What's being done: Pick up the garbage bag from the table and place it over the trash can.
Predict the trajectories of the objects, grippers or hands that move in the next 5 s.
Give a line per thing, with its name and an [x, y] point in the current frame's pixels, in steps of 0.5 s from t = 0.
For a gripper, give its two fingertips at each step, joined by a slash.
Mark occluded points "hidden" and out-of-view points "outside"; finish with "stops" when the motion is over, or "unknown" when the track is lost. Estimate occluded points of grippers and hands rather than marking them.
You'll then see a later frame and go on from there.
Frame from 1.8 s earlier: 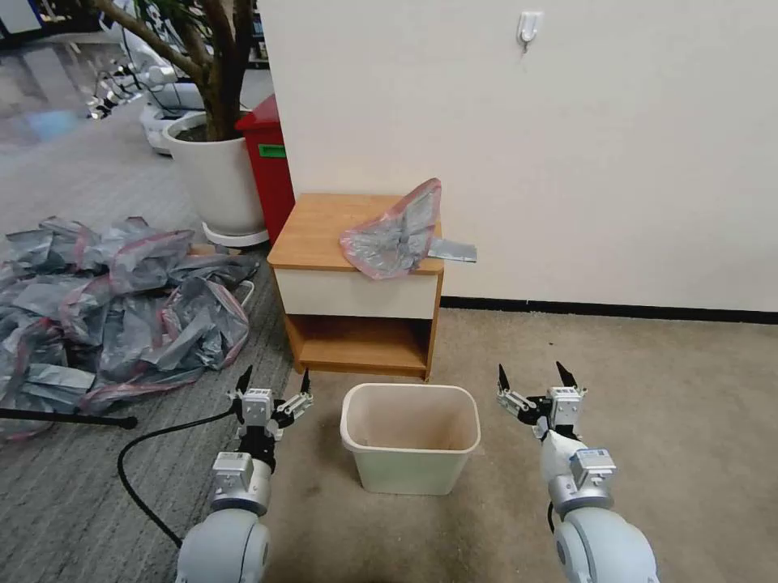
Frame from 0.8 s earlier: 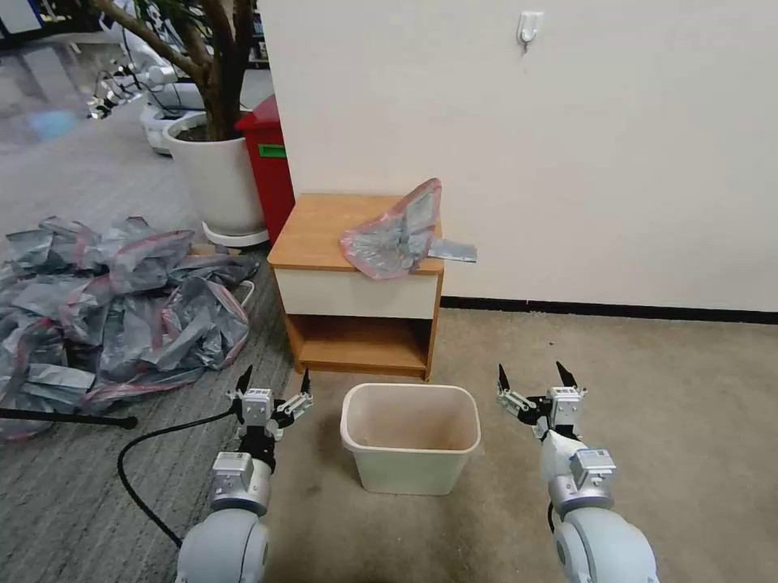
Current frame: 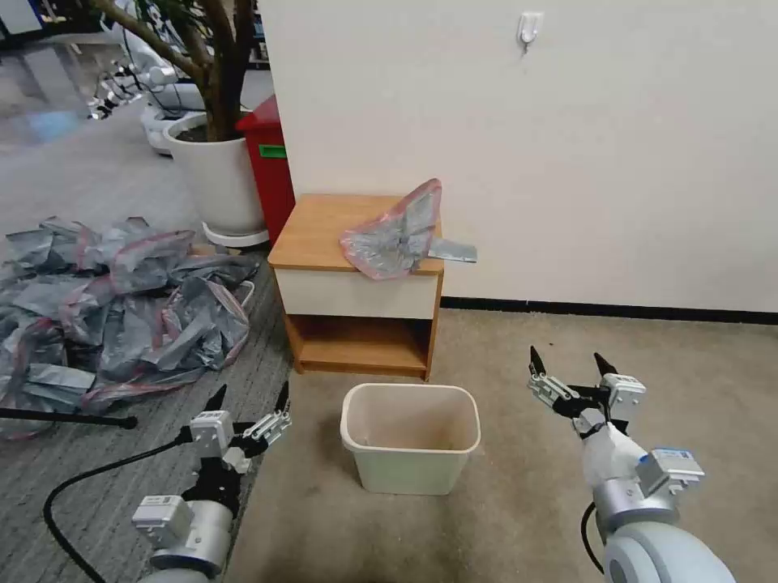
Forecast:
gray garbage bag with red trim: [397, 236] [397, 236] [397, 236] [397, 236] [397, 236] [397, 236] [397, 236] [398, 235] [399, 235] [395, 248] [369, 316]
robot's left gripper: [227, 389]/[287, 385] [227, 393]/[286, 389] [229, 395]/[287, 392] [231, 396]/[288, 393] [238, 396]/[294, 394] [230, 402]/[287, 399] [223, 407]/[281, 402] [220, 410]/[278, 406] [220, 416]/[278, 413] stops
robot's right gripper: [597, 356]/[534, 349] [594, 354]/[533, 347] [570, 343]/[518, 332] [515, 333]/[489, 302] [477, 318]/[469, 278] [468, 286]/[460, 247] [464, 278]/[454, 240] [461, 268]/[452, 233] [463, 258]/[458, 242] [463, 249]/[463, 249] [461, 258]/[461, 258]

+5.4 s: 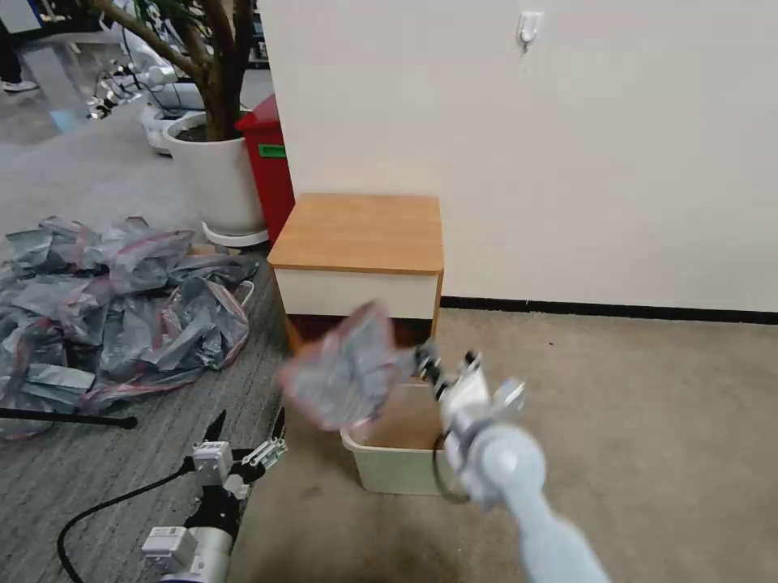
gray garbage bag with red trim: [348, 370] [348, 415] [354, 435] [353, 437] [366, 429] [374, 429] [373, 429] [368, 428] stops
robot's left gripper: [226, 415]/[283, 411] [228, 413]/[285, 410] [231, 414]/[288, 412] [237, 416]/[293, 414] [239, 411]/[296, 410] [292, 375]/[341, 389] [346, 404]/[390, 415] [327, 422]/[373, 424] [316, 423]/[362, 421] [320, 420]/[358, 415] [324, 418]/[362, 411]
robot's right gripper: [422, 347]/[422, 346] [418, 400]/[418, 400] [427, 416]/[413, 409] [443, 406]/[405, 389] [475, 379]/[434, 361] [506, 365]/[465, 343] [519, 377]/[477, 354] [523, 384]/[481, 361] [522, 388]/[480, 365] [525, 389]/[484, 366] [525, 389]/[486, 368]

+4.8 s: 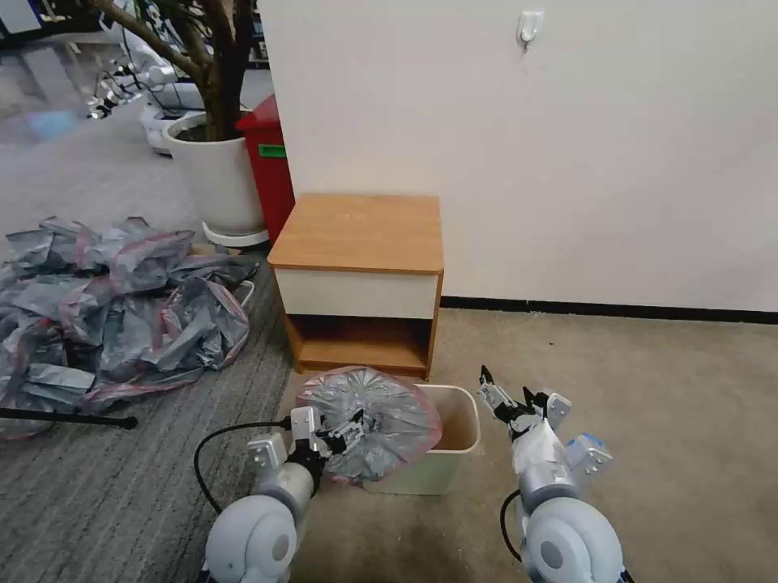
gray garbage bag with red trim: [367, 424] [370, 421] [372, 419] [374, 417] [377, 415] [375, 412] [366, 407] [357, 402] [354, 405] [359, 411] [363, 416]
beige plastic trash can: [410, 437] [410, 437] [410, 437] [410, 437] [410, 437] [408, 433] [403, 423] [398, 412] [395, 416] [399, 422] [403, 427]
robot's left gripper: [325, 420]/[363, 413] [326, 415]/[361, 408] [333, 412]/[362, 407] [337, 411]/[366, 406] [344, 414]/[366, 410] [351, 415]/[366, 413] [352, 414]/[355, 414] [339, 389]/[342, 389] [340, 386]/[343, 387] [344, 389]/[347, 390] [348, 394]/[350, 394]
robot's right gripper: [525, 390]/[485, 368] [525, 390]/[488, 370] [523, 390]/[489, 372] [523, 393]/[492, 376] [520, 396]/[491, 379] [521, 396]/[491, 379] [527, 380]/[495, 365] [458, 375]/[426, 369] [423, 392]/[390, 390] [419, 405]/[385, 405] [420, 413]/[387, 413]

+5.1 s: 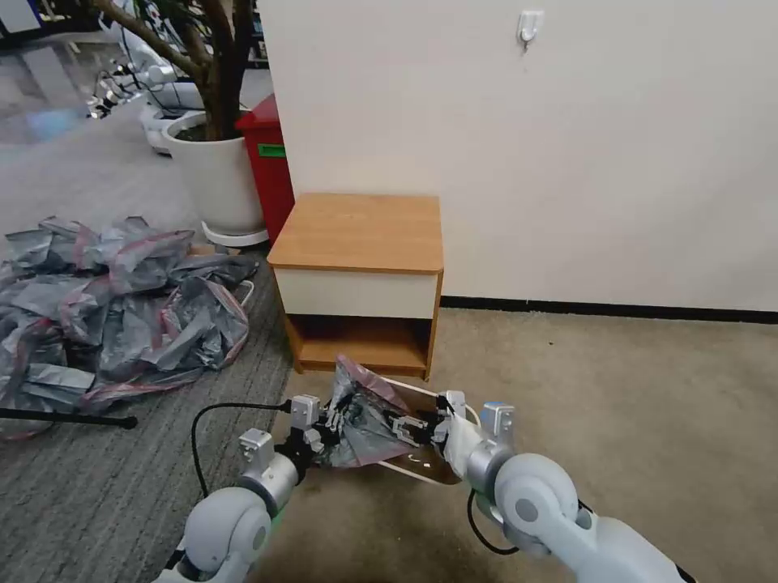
gray garbage bag with red trim: [363, 417] [367, 420] [368, 420] [367, 419] [369, 417] [375, 403] [382, 406] [385, 399] stops
beige plastic trash can: [404, 428] [404, 431] [405, 432] [405, 432] [403, 435] [402, 438] [402, 430] [395, 412] [390, 405] stops
robot's left gripper: [348, 395]/[351, 395] [350, 397]/[352, 397] [351, 397]/[354, 398] [351, 398]/[353, 399] [350, 401]/[353, 402] [350, 405]/[353, 405] [350, 399]/[352, 400] [339, 379]/[341, 379] [333, 372]/[336, 372] stops
robot's right gripper: [419, 413]/[386, 413] [410, 418]/[378, 416] [399, 413]/[389, 412] [399, 406]/[399, 406] [390, 390]/[390, 390] [412, 362]/[412, 362] [438, 375]/[437, 375] [453, 385]/[453, 385] [458, 394]/[458, 394] [471, 404]/[461, 403] [491, 406]/[457, 405]

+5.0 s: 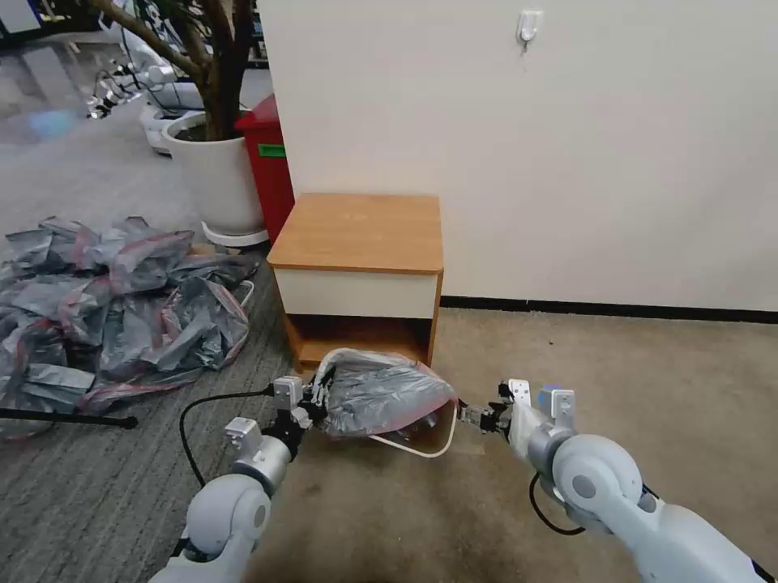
gray garbage bag with red trim: [382, 395] [381, 394] [381, 393] [381, 391] [381, 388] [379, 387] [373, 384] [371, 377] [379, 374] [387, 375] [394, 378]
beige plastic trash can: [387, 402] [385, 401] [384, 399] [383, 397] [383, 395] [380, 394] [374, 390] [372, 384] [378, 381] [386, 382] [392, 385]
robot's left gripper: [331, 368]/[334, 368] [331, 368]/[334, 368] [328, 369]/[331, 369] [325, 368]/[328, 368] [330, 363]/[332, 363] [327, 364]/[330, 365] [319, 365]/[322, 365] [316, 359]/[319, 359] [323, 359]/[325, 359] [331, 360]/[334, 360] [338, 362]/[340, 362]
robot's right gripper: [491, 406]/[457, 405] [503, 407]/[458, 407] [512, 390]/[466, 390] [515, 385]/[469, 384] [509, 394]/[466, 391] [514, 390]/[470, 387] [525, 360]/[481, 349] [445, 408]/[411, 384] [419, 407]/[386, 382] [422, 403]/[390, 380] [411, 393]/[386, 373]

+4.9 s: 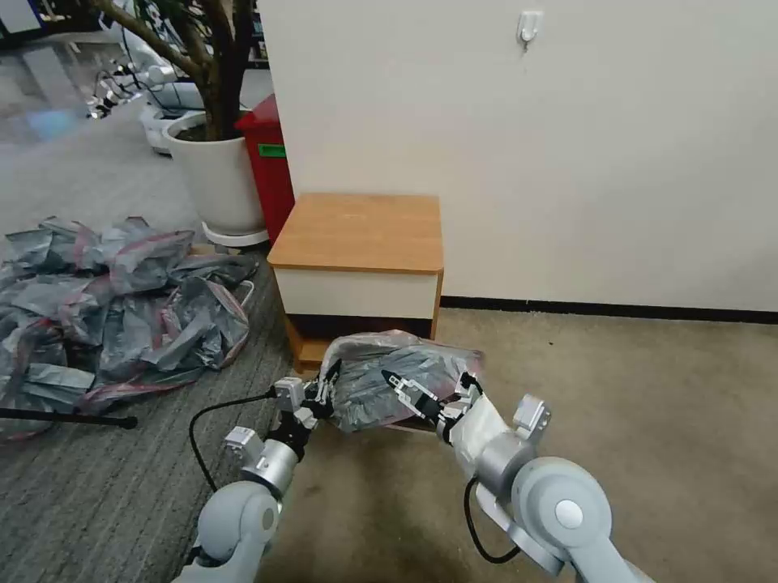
gray garbage bag with red trim: [394, 378] [397, 381] [397, 380] [390, 369] [388, 363] [390, 363] [388, 366] [390, 370] [387, 370] [379, 366] [366, 363]
beige plastic trash can: [391, 385] [395, 387] [394, 386] [384, 374] [378, 365] [377, 363] [375, 364] [377, 367] [373, 367] [366, 363] [354, 362]
robot's left gripper: [337, 362]/[340, 362] [341, 366]/[344, 366] [340, 365]/[343, 365] [327, 356]/[329, 356] [320, 351]/[322, 351] [319, 351]/[321, 350] [317, 357]/[319, 356] [323, 368]/[325, 367] [317, 363]/[319, 362] [312, 356]/[314, 355] [299, 354]/[301, 353]
robot's right gripper: [413, 395]/[385, 374] [405, 386]/[394, 378] [403, 384]/[403, 384] [412, 386]/[412, 386] [420, 395]/[420, 395] [431, 395]/[431, 395] [438, 395]/[438, 395] [443, 398]/[443, 398] [455, 409]/[441, 400] [467, 414]/[429, 399] [487, 398]/[445, 394]

